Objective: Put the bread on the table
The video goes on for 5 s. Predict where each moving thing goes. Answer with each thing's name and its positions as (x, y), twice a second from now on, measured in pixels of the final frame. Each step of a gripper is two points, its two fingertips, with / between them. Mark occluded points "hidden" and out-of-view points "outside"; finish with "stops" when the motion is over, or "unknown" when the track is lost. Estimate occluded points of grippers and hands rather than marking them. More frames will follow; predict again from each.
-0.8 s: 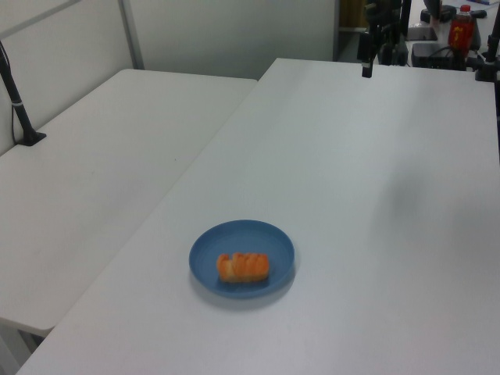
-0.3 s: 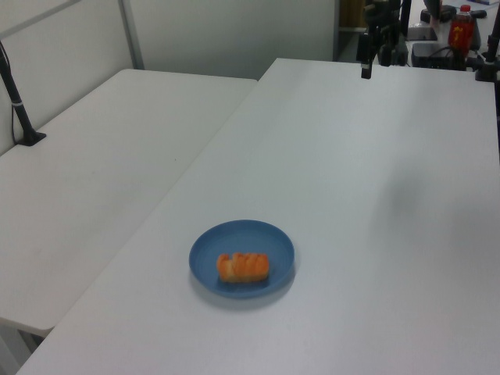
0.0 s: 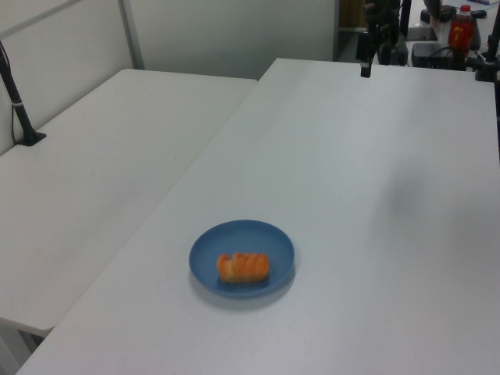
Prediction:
golden bread roll: (243, 268) (243, 268) (243, 268) (243, 268) (243, 268) (243, 268) (243, 268) (243, 268) (242, 266) (240, 263) (233, 243)
gripper: (384, 65)/(366, 77) (382, 65)/(364, 77) (361, 66)/(344, 78) (301, 107)/(285, 119) (263, 164)/(248, 180) (252, 199)/(239, 221) (254, 238)/(245, 265) (248, 244)/(240, 270) (248, 249)/(240, 274) (240, 262)/(238, 268) (233, 249)/(231, 254)

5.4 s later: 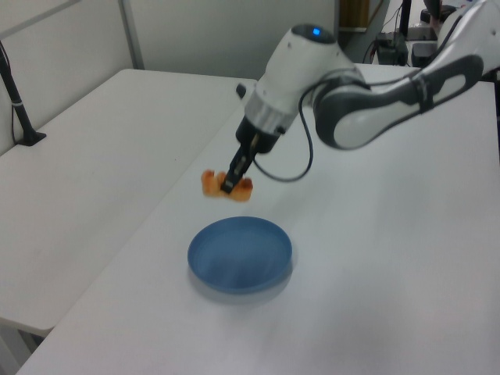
golden bread roll: (227, 186) (258, 120) (288, 98) (288, 121) (285, 138) (285, 149) (282, 160) stops
gripper: (227, 189)/(225, 191) (258, 112)/(256, 114) (294, 92)/(292, 94) (288, 127)/(286, 129) (286, 140)/(285, 142) (284, 147)/(282, 149) (283, 161)/(281, 163) (288, 155)/(278, 166) (291, 151)/(277, 166) (302, 120)/(285, 134) (363, 76)/(344, 92)

